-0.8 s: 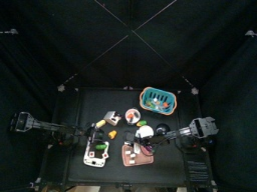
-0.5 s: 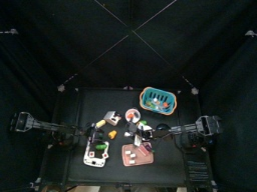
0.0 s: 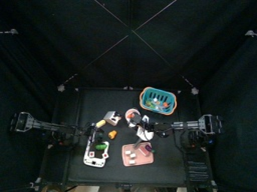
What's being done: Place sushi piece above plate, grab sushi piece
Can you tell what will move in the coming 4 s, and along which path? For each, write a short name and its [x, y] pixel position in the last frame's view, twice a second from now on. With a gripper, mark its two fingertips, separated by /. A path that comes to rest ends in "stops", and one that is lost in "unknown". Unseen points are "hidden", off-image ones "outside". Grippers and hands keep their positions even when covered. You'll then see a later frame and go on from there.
white sushi piece: [131, 125] [131, 127] [130, 129] stops
right gripper: [133, 123]/[131, 126] [132, 125]/[130, 129] [131, 127]/[129, 131] [132, 128]/[129, 133] [131, 130]/[128, 138] [129, 139]/[127, 147] [129, 147]/[128, 155] [129, 150]/[128, 157] [128, 150]/[128, 156]

